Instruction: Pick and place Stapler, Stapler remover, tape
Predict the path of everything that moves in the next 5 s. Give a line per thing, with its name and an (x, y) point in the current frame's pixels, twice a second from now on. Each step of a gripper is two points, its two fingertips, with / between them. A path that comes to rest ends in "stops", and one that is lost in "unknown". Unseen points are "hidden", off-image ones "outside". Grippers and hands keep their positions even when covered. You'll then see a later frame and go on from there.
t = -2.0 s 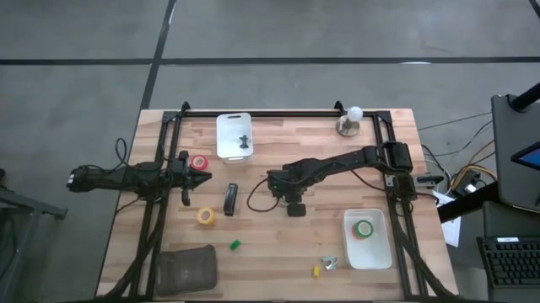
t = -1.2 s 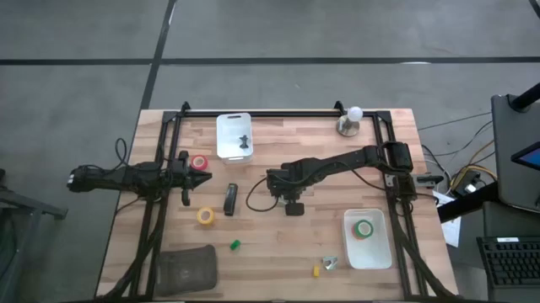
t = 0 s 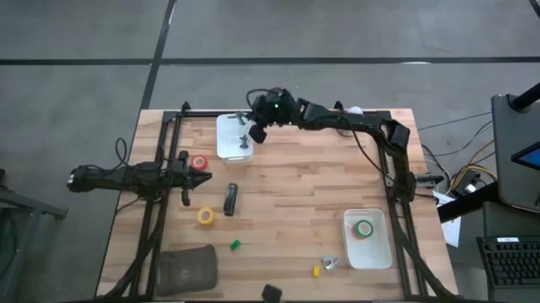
small green stapler: (240, 119) (241, 122) (241, 123) (240, 128) stops
robot's right gripper: (247, 117)/(247, 117) (247, 119)/(247, 119) (245, 123)/(245, 123) (246, 125)/(248, 124) (244, 135)/(247, 130) (263, 181)/(263, 175) (272, 205)/(271, 201) (283, 214)/(283, 212) (293, 222)/(293, 220) (316, 236)/(316, 234) (325, 248)/(325, 240)

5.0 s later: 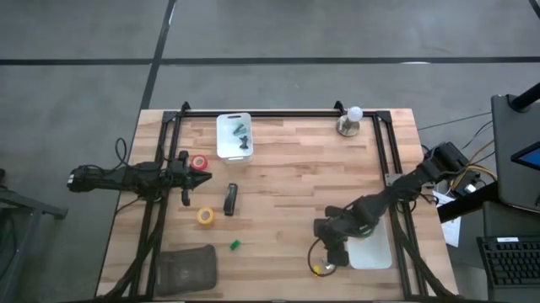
silver staple remover: (330, 263) (330, 263) (330, 263) (330, 263) (330, 263) (330, 263) (329, 263) hidden hidden hidden (264, 180)
robot's right gripper: (325, 249)/(325, 241) (326, 258)/(325, 251) (327, 263)/(326, 256) (327, 263)/(326, 256) (326, 263)/(325, 258) (326, 262)/(326, 258) (326, 260)/(326, 260) (320, 254)/(320, 254) (308, 235)/(308, 235) (284, 199)/(284, 199) (270, 175)/(270, 175)

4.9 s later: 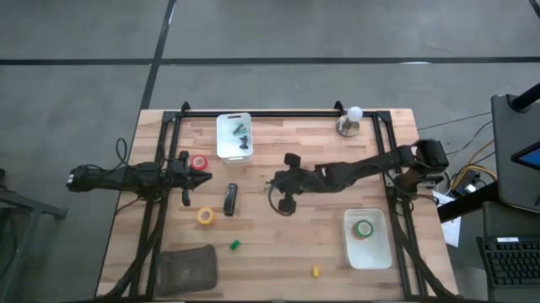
silver staple remover: (268, 187) (254, 160) hidden hidden hidden (248, 146) stops
robot's right gripper: (271, 182)/(271, 182) (257, 156)/(257, 156) (245, 135)/(245, 135) (245, 138)/(245, 138) (243, 142)/(245, 138) (265, 178)/(266, 173) (291, 207)/(291, 204) (298, 209)/(299, 208) (297, 217)/(297, 216) (303, 210)/(303, 210) (316, 200)/(316, 200)

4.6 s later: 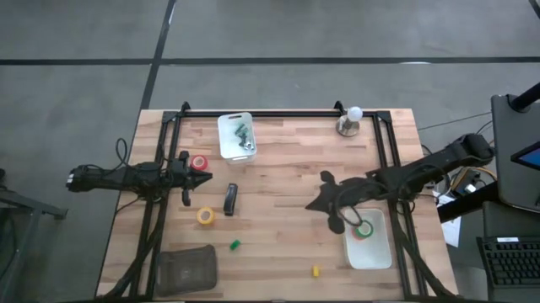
robot's left gripper: (211, 175)/(211, 176) (211, 175)/(212, 176) (211, 175)/(212, 176) (211, 175)/(212, 176) (211, 175)/(212, 176) (211, 169)/(212, 171) (199, 146)/(199, 147) (194, 153)/(200, 158) (198, 159)/(205, 164) (200, 160)/(207, 164) (202, 163)/(206, 165)
robot's right gripper: (306, 208)/(306, 208) (318, 198)/(318, 198) (325, 193)/(325, 193) (336, 189)/(336, 189) (336, 192)/(336, 192) (337, 187)/(337, 187) (334, 187)/(334, 187) (332, 188)/(332, 187) stops

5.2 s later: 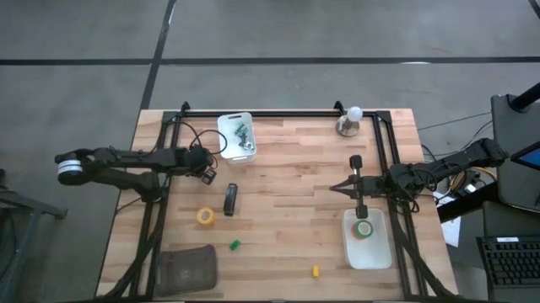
red tape roll: hidden hidden (248, 163) (269, 177) (291, 192) (301, 197) (300, 195) (300, 193) (303, 195) (307, 196) (313, 199)
robot's left gripper: (203, 164)/(205, 165) (213, 160)/(215, 161) (245, 162)/(245, 164) (275, 182)/(275, 184) (298, 197)/(297, 200) (300, 198)/(300, 201) (299, 195)/(299, 198) (299, 195)/(299, 198) (304, 198)/(304, 201) (306, 198)/(306, 202) (305, 197)/(305, 207)
robot's right gripper: (329, 189)/(329, 189) (329, 188)/(329, 188) (328, 187)/(328, 187) (318, 186)/(318, 180) (306, 190)/(307, 180) (304, 192)/(304, 182) (304, 194)/(304, 184) (304, 194)/(304, 184) (304, 193)/(304, 183) (304, 191)/(304, 185) (307, 190)/(307, 188)

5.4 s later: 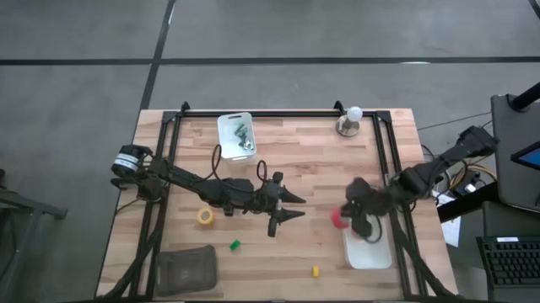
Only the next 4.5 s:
red tape roll: (340, 218) (359, 245) (362, 248) stops
yellow tape roll: (206, 216) (206, 216) (206, 216) (206, 216) (206, 216) (206, 216) hidden hidden hidden (266, 210)
robot's left gripper: (305, 199)/(304, 210) (304, 199)/(304, 210) (304, 200)/(304, 210) (297, 200)/(298, 210) (245, 186)/(249, 194) (202, 200)/(208, 206) (201, 207)/(208, 213) (205, 210)/(207, 212) (206, 209)/(208, 211) (244, 198)/(245, 200)
robot's right gripper: (337, 214)/(337, 212) (365, 243)/(366, 241) (367, 246)/(369, 241) (364, 245)/(367, 237) (339, 218)/(339, 209) (332, 220)/(332, 212) (332, 220)/(332, 212) (331, 220)/(332, 212) (329, 215)/(330, 209) (327, 214)/(327, 211)

